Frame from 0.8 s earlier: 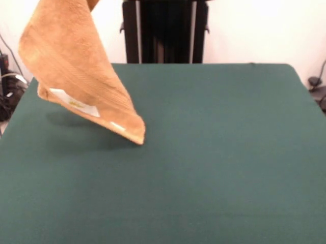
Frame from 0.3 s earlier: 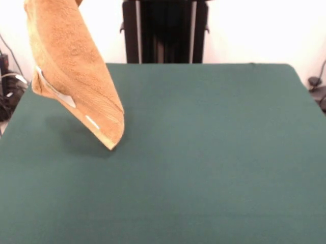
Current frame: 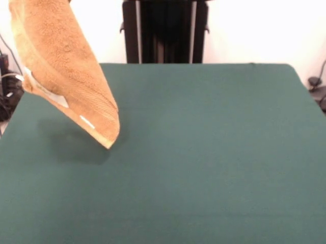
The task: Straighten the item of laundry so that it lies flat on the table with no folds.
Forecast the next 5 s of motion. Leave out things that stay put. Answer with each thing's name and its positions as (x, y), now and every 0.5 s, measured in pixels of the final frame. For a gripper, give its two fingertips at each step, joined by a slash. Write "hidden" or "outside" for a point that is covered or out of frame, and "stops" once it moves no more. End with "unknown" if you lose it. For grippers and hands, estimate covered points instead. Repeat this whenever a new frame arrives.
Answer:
orange towel: (61, 58) (43, 66) (38, 78) (37, 78) (45, 66) (60, 65) (75, 75) (82, 82) (85, 85) (90, 85) (101, 79)
gripper: outside outside outside outside outside outside outside outside (78, 9)/(78, 9) (90, 5)/(90, 5) outside

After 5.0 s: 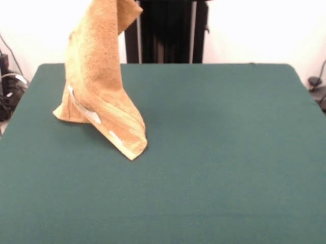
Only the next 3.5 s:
orange towel: (101, 79) (116, 75) (125, 80) (128, 82) (130, 84) (132, 85) (137, 85) (141, 84)
gripper: outside (130, 1)/(130, 1) (140, 21)/(140, 21) (152, 34)/(152, 34) (162, 43)/(162, 43) (168, 47)/(168, 47) (176, 49)/(176, 49) (183, 47)/(183, 47)

